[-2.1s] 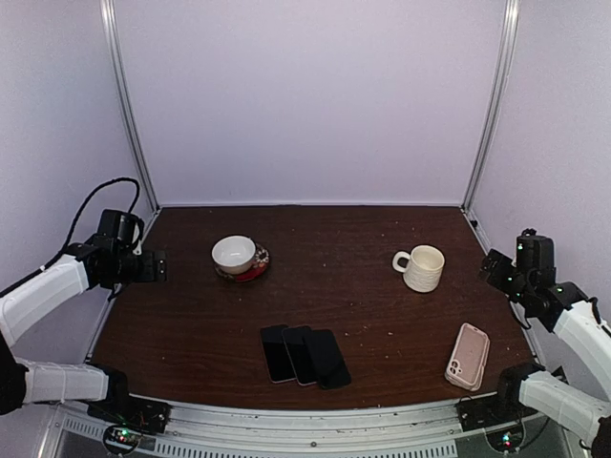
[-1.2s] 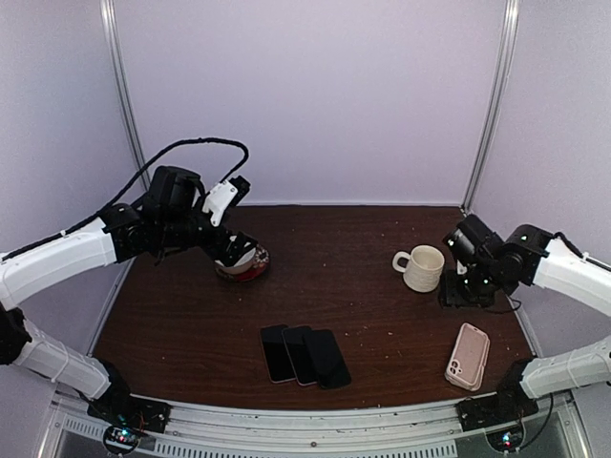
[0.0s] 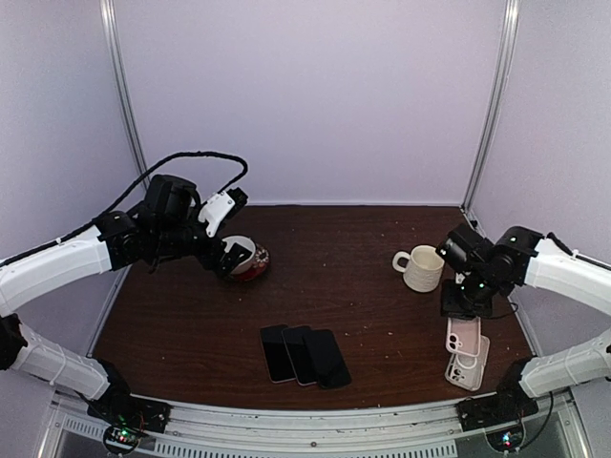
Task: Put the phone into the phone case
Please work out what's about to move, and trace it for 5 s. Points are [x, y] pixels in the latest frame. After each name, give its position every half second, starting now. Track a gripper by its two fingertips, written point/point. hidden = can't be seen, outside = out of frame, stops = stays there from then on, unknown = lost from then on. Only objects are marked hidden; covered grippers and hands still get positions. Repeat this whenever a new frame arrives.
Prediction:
pink phone case: [464, 330] [386, 269] [361, 307] [365, 324] [365, 324] [364, 322] [362, 319] [361, 315] stops
left gripper: [232, 272]/[250, 253] [230, 272]/[248, 253] [224, 272]/[241, 253] [239, 281]/[260, 266] [296, 303]/[313, 295] [310, 301]/[325, 296] [292, 283]/[307, 274] [274, 264]/[290, 252] [252, 264]/[267, 246] [232, 275]/[248, 252] [232, 275]/[248, 252]
right gripper: [460, 319]/[462, 311] [384, 275]/[390, 269] [373, 313]/[378, 306] [365, 293]/[386, 300] [386, 321]/[392, 308] [389, 328]/[387, 307] [379, 320]/[374, 300] [369, 311]/[362, 292] [338, 347]/[331, 329] [307, 397]/[303, 381] [323, 392]/[319, 379]

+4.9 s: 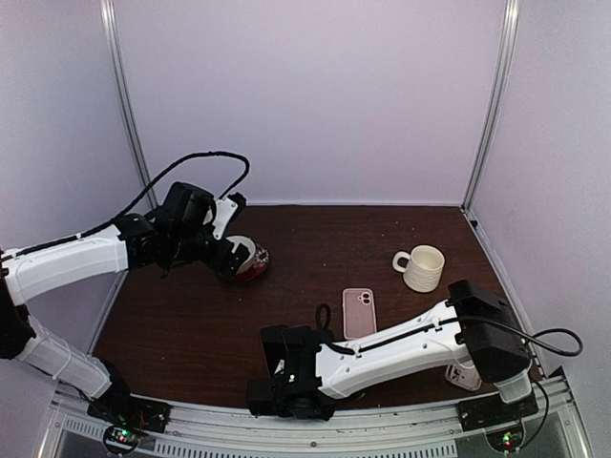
black phone: [327, 359] [327, 353] [326, 346] [341, 336] [347, 326] [350, 308] [337, 240] [333, 233] [325, 222] [325, 227] [331, 241]
left gripper: [232, 275]/[248, 252] [235, 278]/[252, 257] [242, 285]/[261, 268] [270, 335]/[287, 328] [285, 334]/[300, 307] [301, 325]/[311, 283] [317, 269]/[310, 227] [324, 253]/[323, 221] [322, 225]/[321, 207] [337, 226]/[347, 202] [333, 260]/[329, 256]
right gripper: [323, 393]/[319, 380] [324, 382]/[321, 373] [328, 371]/[326, 364] [357, 347]/[361, 351] [362, 334]/[367, 339] [364, 312]/[369, 317] [354, 247]/[358, 251] [351, 243]/[356, 247] [358, 234]/[363, 237] [395, 209]/[407, 196] [364, 213]/[385, 198]

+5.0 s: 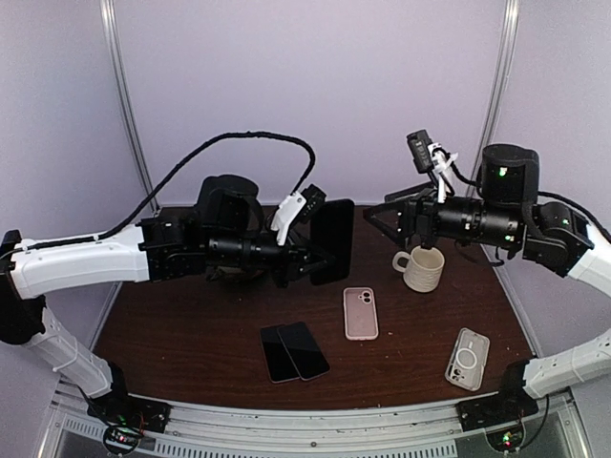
black phone: [331, 241] [323, 232] [322, 232] [340, 245] [361, 273] [360, 301] [360, 304] [360, 306] [362, 310] stops
left gripper: [333, 260]/[329, 256] [323, 252]/[320, 246] [323, 252]/[320, 246] [319, 267]/[321, 260] [280, 285]/[290, 273] [251, 298]/[266, 279] [235, 290]/[250, 270] [231, 288]/[246, 266] stops
right gripper: [364, 213]/[385, 198] [314, 233]/[321, 215] [307, 227]/[315, 218] [324, 239]/[333, 231] [343, 263]/[363, 261] [344, 292]/[372, 292] [344, 293]/[373, 294] [344, 295]/[372, 296] [345, 298]/[373, 299] [346, 298]/[373, 299] [347, 307]/[368, 308]

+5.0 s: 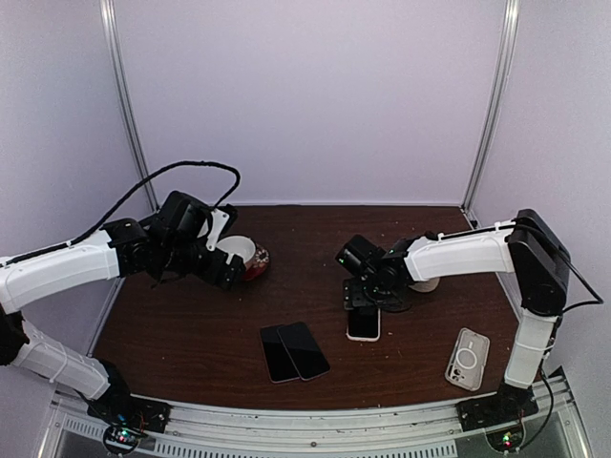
left gripper: [229, 288]/[244, 266] [248, 291]/[262, 273] [296, 299]/[306, 290] [309, 305]/[319, 300] [321, 310]/[330, 305] [329, 308]/[339, 302] [318, 293]/[328, 287] [293, 275]/[303, 269] [283, 275]/[293, 268] [278, 279]/[288, 272] [278, 279]/[288, 272]
right gripper: [347, 308]/[368, 308] [360, 306]/[372, 302] [382, 300]/[381, 286] [376, 296]/[371, 284] [372, 295]/[368, 284] [372, 301]/[369, 291] [368, 311]/[363, 300] [358, 317]/[355, 307] [348, 307]/[357, 301] [340, 316]/[354, 308] [343, 317]/[356, 311]

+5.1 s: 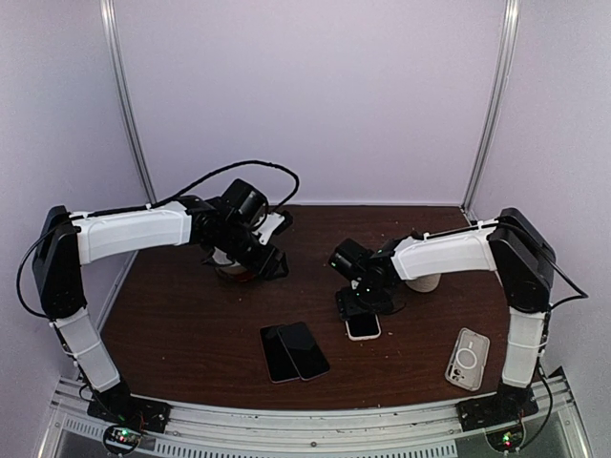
pink phone case: [361, 314] [341, 286] [333, 254] [329, 257] [325, 269] [327, 279] [327, 280] [323, 285] [321, 288] [324, 280] [339, 256]
black phone: [361, 312] [342, 285] [334, 254] [329, 257] [325, 270] [327, 280] [327, 281] [323, 286] [321, 289] [324, 281] [339, 257]
left gripper: [278, 279]/[288, 272] [296, 264]/[302, 259] [309, 238]/[310, 229] [314, 244]/[313, 235] [317, 259]/[316, 253] [319, 271]/[317, 266] [319, 273]/[318, 268] [316, 278]/[314, 273] [315, 280]/[313, 274] [318, 269]/[316, 264] [319, 268]/[317, 248]
right gripper: [344, 318]/[356, 311] [327, 293]/[334, 295] [320, 266]/[327, 273] [331, 259]/[344, 249] [346, 258]/[366, 224] [342, 271]/[348, 260] [339, 278]/[352, 247] [334, 270]/[346, 243] [329, 272]/[338, 262] [332, 288]/[341, 282] [343, 269]/[352, 264]

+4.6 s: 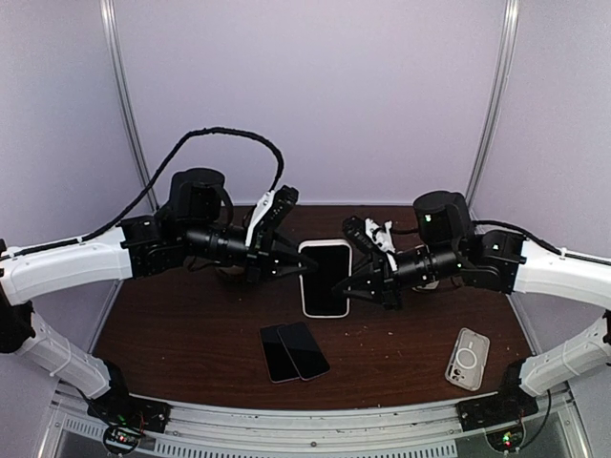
pink phone case: [325, 279] [345, 247] [347, 243] [353, 294] [359, 301] [365, 305] [372, 307] stops
black phone: [325, 280] [345, 248] [347, 243] [353, 294] [358, 301] [365, 305] [372, 306] stops
clear case with white ring: [468, 359] [468, 359] [468, 359] [468, 359] [468, 359] [468, 359] [468, 359] [468, 356] [463, 350] [391, 334] [355, 378]
left gripper: [318, 267]/[316, 262] [320, 268]/[317, 243] [324, 271]/[320, 245] [246, 254]/[260, 237] [240, 260]/[256, 244] [237, 262]/[253, 245] [234, 260]/[250, 241] [234, 260]/[251, 242] [234, 260]/[251, 242] [230, 257]/[247, 239] [227, 255]/[244, 237]
right gripper: [332, 290]/[342, 284] [347, 262]/[355, 257] [350, 258]/[358, 253] [362, 298]/[367, 292] [366, 299]/[372, 293] [375, 302]/[375, 291] [393, 308]/[383, 287] [427, 325]/[424, 309] [451, 336]/[455, 327] [388, 330]/[394, 324] [370, 379]/[373, 367]

